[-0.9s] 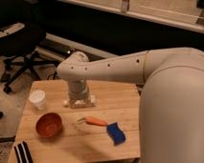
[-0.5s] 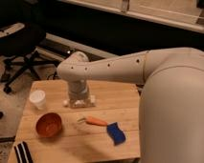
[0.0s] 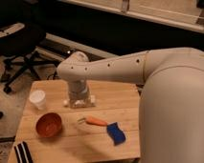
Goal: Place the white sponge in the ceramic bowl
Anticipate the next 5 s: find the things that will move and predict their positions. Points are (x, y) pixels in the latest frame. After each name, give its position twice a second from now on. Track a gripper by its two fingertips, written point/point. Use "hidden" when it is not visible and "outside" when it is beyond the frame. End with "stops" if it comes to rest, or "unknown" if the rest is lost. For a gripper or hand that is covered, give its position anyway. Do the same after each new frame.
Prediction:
robot's right gripper: (71, 107)/(91, 105) (71, 107)/(91, 105) (71, 107)/(91, 105) (77, 111)/(96, 106) (88, 120)/(107, 115) (100, 127)/(118, 121) (105, 133)/(122, 127) (106, 135)/(123, 128) (106, 135)/(123, 128) (104, 131)/(120, 123) (104, 134)/(119, 124)

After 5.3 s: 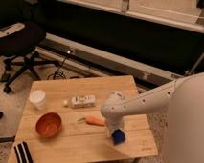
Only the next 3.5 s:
blue sponge: (117, 134) (116, 134) (115, 134) (107, 128) (85, 120) (62, 117) (52, 117) (51, 118)
robot's right gripper: (106, 135)/(120, 125) (106, 134)/(120, 124) (108, 134)/(117, 126) (107, 127)/(109, 126) (86, 117)/(87, 116) (60, 116)/(62, 114) (42, 123)/(52, 109) (36, 129)/(51, 108)

